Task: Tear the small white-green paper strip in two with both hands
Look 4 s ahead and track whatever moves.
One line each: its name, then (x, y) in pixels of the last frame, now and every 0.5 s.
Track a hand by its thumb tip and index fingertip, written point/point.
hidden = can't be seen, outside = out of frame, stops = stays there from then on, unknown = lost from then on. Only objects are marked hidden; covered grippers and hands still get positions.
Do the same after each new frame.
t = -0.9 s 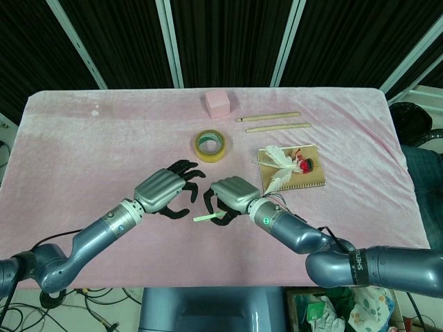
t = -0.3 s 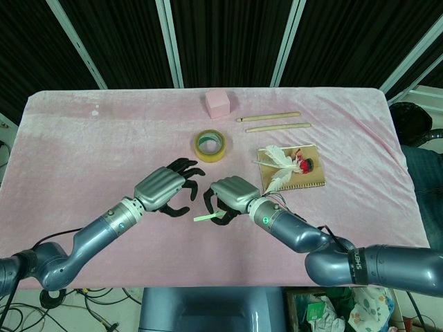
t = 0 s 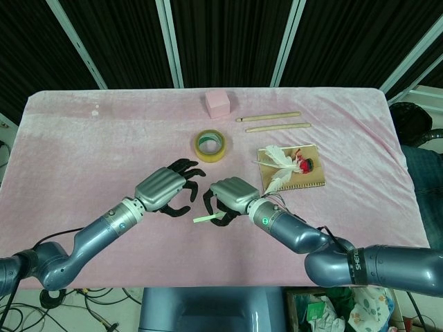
pale green paper strip: (209, 218) (209, 219) (211, 219) (226, 212) (246, 205) (246, 216) (249, 221) stops
short pale green paper piece: (205, 218) (204, 219) (199, 213) (186, 208) (164, 205) (167, 216) (165, 216) (169, 215) (169, 215)
left robot hand: (190, 207)/(192, 201) (192, 207)/(192, 203) (193, 207)/(192, 204) (179, 203)/(179, 201) (157, 203)/(156, 201) (161, 214)/(160, 212) (160, 220)/(167, 206) (155, 223)/(169, 181) (123, 206)/(134, 156)
right robot hand: (211, 220)/(211, 214) (211, 221)/(211, 215) (213, 221)/(213, 216) (228, 215)/(228, 210) (248, 208)/(248, 203) (249, 219)/(249, 214) (252, 223)/(251, 218) (259, 228)/(249, 191) (311, 209)/(307, 163)

